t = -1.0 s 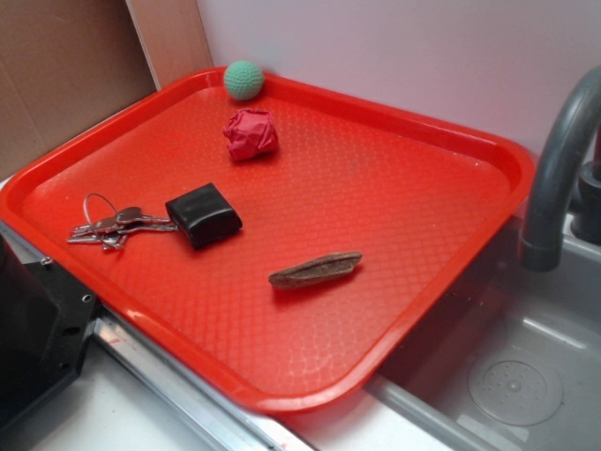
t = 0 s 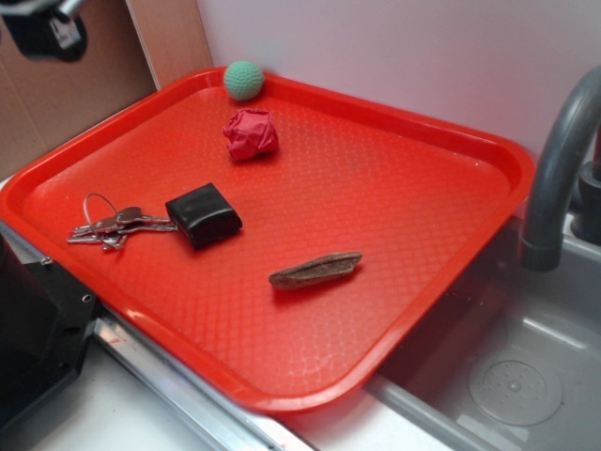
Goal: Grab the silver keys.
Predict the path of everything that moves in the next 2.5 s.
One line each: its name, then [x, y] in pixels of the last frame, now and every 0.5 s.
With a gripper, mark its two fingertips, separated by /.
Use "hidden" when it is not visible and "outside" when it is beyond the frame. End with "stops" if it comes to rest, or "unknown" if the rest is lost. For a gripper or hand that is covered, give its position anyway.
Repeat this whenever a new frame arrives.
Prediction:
robot's right gripper: outside/[62, 57] [16, 129]/[87, 124] [45, 179]/[111, 177] [81, 213]/[143, 214] [98, 225]/[126, 225] [106, 181]/[122, 185]

